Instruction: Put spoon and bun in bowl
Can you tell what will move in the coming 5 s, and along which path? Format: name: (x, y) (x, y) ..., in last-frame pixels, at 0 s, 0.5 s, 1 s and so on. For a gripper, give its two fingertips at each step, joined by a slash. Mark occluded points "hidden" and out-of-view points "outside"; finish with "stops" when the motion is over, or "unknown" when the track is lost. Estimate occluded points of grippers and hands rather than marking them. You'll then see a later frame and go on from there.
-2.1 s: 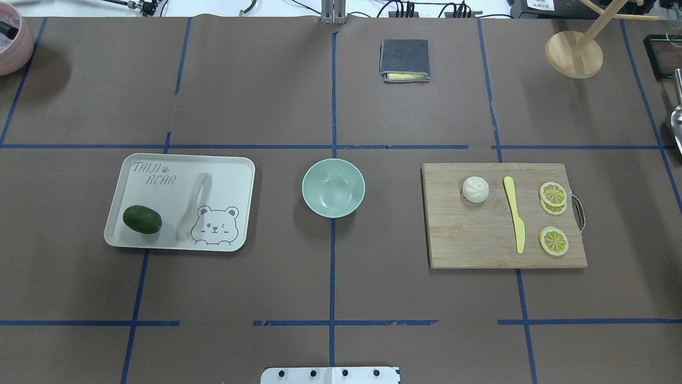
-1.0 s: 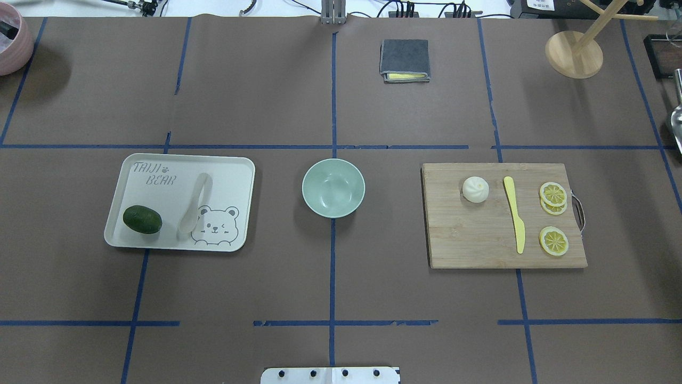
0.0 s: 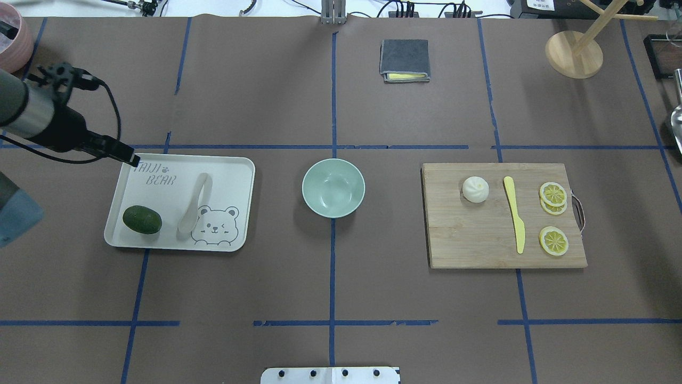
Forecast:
white soup spoon: (193, 207) (193, 207) (193, 207) (194, 206) (206, 198) (217, 191) (275, 180) (332, 173) (341, 177) stops
robot's left gripper: (100, 153)/(134, 162) (158, 180)/(192, 187) (177, 193)/(212, 202) (181, 195)/(211, 203) (196, 196)/(204, 198) (216, 183)/(223, 184) (295, 173)/(302, 174) (340, 161)/(346, 163) (340, 168)/(349, 170) (310, 167)/(339, 175) (250, 144)/(281, 154)
robot's right gripper: outside outside outside outside outside outside outside outside (614, 174)/(651, 176) (536, 182)/(574, 186) (471, 179)/(510, 182)

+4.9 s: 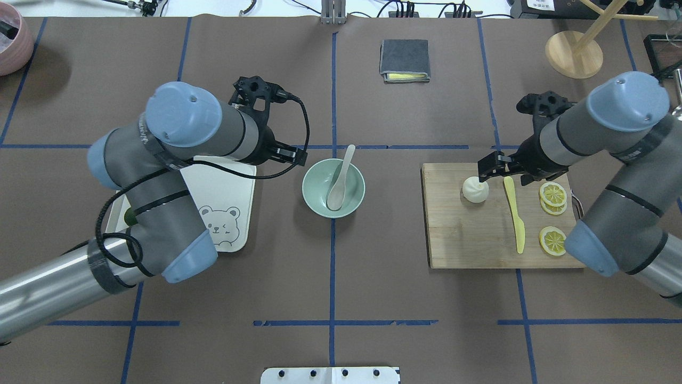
white steamed bun: (475, 189) (475, 189) (471, 188) (455, 186) (391, 177) (345, 180) (339, 187) (334, 194) (328, 194) (322, 193) (320, 193)
robot's left gripper: (270, 150)/(300, 159) (220, 136)/(251, 148) (215, 135)/(247, 149) (208, 138)/(240, 151) (159, 127)/(192, 144) (125, 113)/(160, 132) (123, 113)/(158, 132) (115, 118)/(150, 137) (65, 110)/(99, 134) outside outside
robot's right gripper: (483, 179)/(522, 182) (460, 185)/(498, 188) (464, 191)/(487, 192) (455, 185)/(461, 185) (386, 176)/(391, 177) (343, 178)/(348, 180) (324, 179)/(341, 186) (327, 175)/(365, 190) (419, 162)/(458, 175) (572, 145)/(614, 151) outside

